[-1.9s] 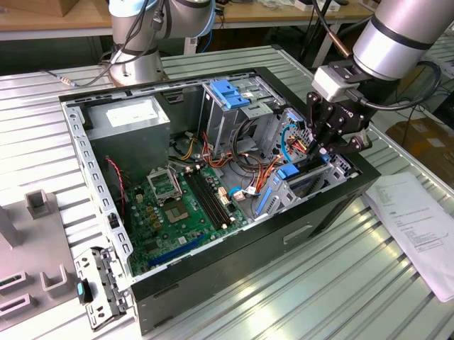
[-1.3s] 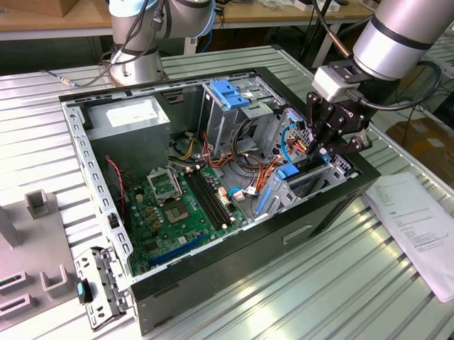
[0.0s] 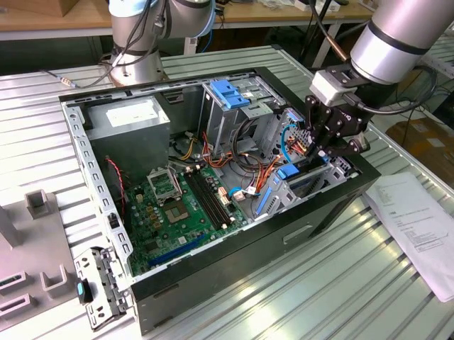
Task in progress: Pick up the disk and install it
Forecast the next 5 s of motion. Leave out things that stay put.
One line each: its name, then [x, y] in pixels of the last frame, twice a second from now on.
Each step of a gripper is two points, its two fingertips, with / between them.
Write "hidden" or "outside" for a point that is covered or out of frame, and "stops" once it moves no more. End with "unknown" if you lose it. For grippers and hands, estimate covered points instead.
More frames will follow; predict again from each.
gripper: [311, 154]/[313, 157] [311, 148]/[317, 155] [313, 149]/[316, 153] [315, 150]/[315, 151] [315, 150]/[315, 150] [315, 149]/[316, 150] [315, 150]/[315, 150] [318, 143]/[318, 143] [316, 137]/[316, 137] [311, 126]/[311, 127] [307, 120]/[307, 120]

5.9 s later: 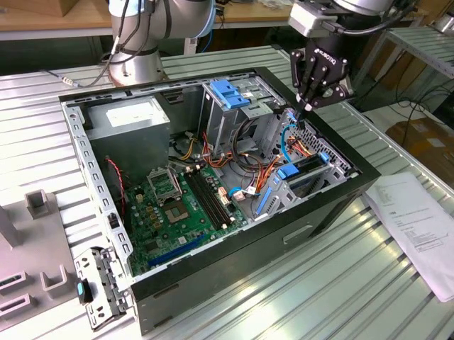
blue SATA cable: [288, 138] [288, 138] [288, 138] [286, 138] [284, 139] [284, 139] [285, 141] [286, 142] [288, 145] [289, 148] [290, 149]
gripper: [300, 116]/[301, 116] [297, 113]/[303, 119] [296, 113]/[304, 119] [294, 117]/[302, 123] [296, 121]/[299, 123] [297, 122]/[298, 122] [298, 124]/[301, 126] [299, 127]/[302, 129] [301, 139]/[304, 141] [305, 147]/[308, 149] [307, 152]/[309, 154]

